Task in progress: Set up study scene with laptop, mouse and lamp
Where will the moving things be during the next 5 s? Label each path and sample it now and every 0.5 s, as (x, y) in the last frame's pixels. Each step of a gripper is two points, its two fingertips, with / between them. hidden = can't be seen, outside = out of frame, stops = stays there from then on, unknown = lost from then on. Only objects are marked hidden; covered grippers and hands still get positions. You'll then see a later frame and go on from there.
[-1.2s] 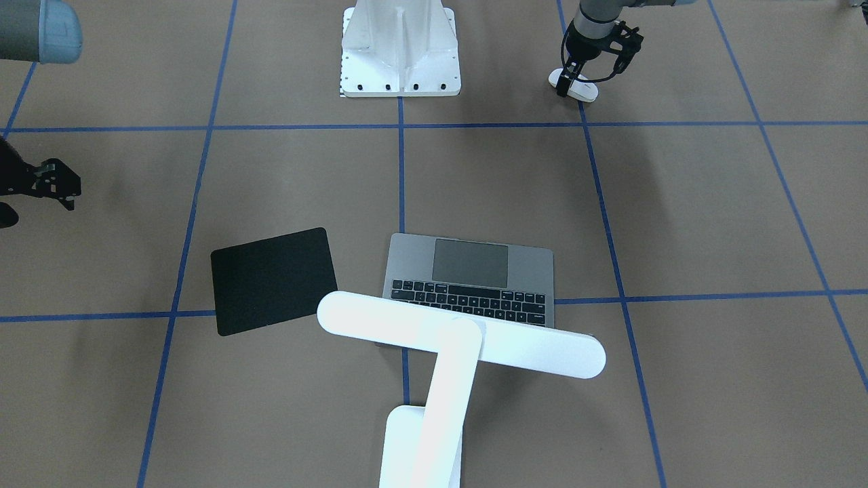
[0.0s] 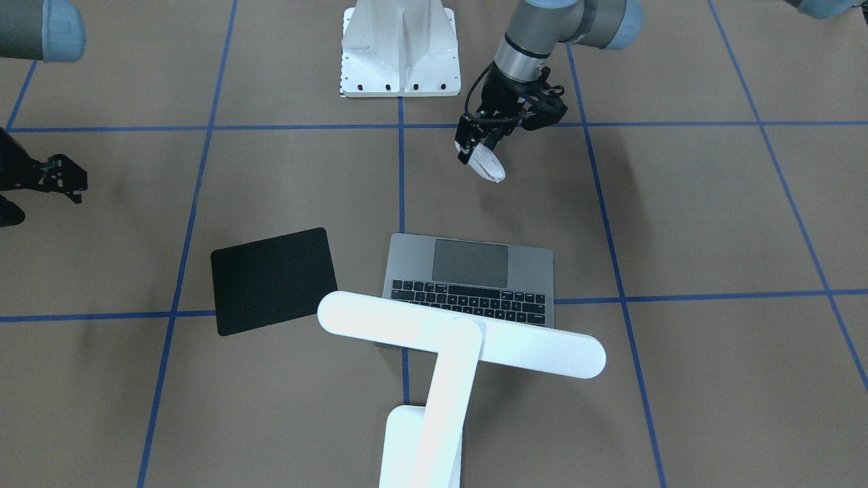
white computer mouse: (484, 161) (429, 185) (374, 210) (320, 234) (320, 251) (319, 257) stops
robot's left gripper: (484, 155)/(463, 162) (423, 192)/(397, 195) (366, 217)/(337, 220) (329, 232)/(297, 234) (327, 237)/(295, 239) (320, 213)/(269, 212) (407, 154)/(358, 147) (484, 159)/(433, 161) (604, 194)/(549, 203) (719, 212)/(660, 218) outside/(804, 219)
robot's right gripper: (75, 198)/(7, 206) (78, 191)/(11, 198) (80, 192)/(13, 199) (81, 193)/(14, 199) (81, 193)/(14, 200) (78, 197)/(10, 204) (57, 210)/outside (40, 213)/outside (7, 215)/outside outside outside

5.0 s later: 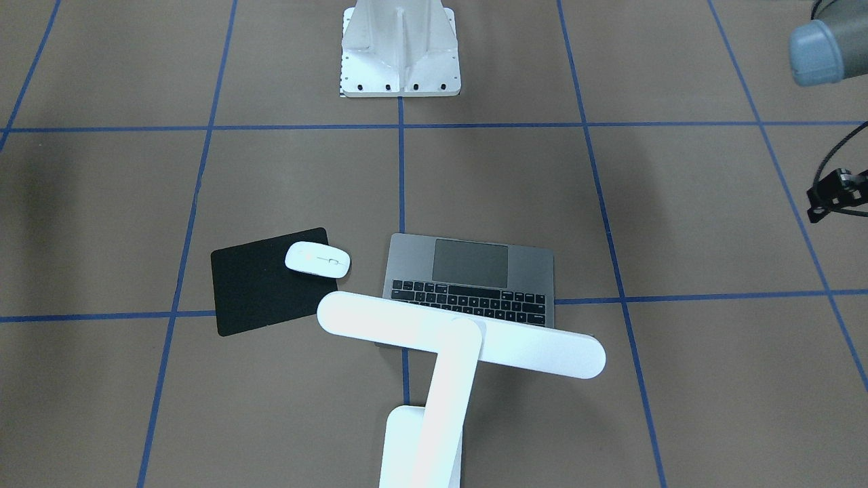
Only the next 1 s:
robot's left gripper: outside/(805, 219) outside outside

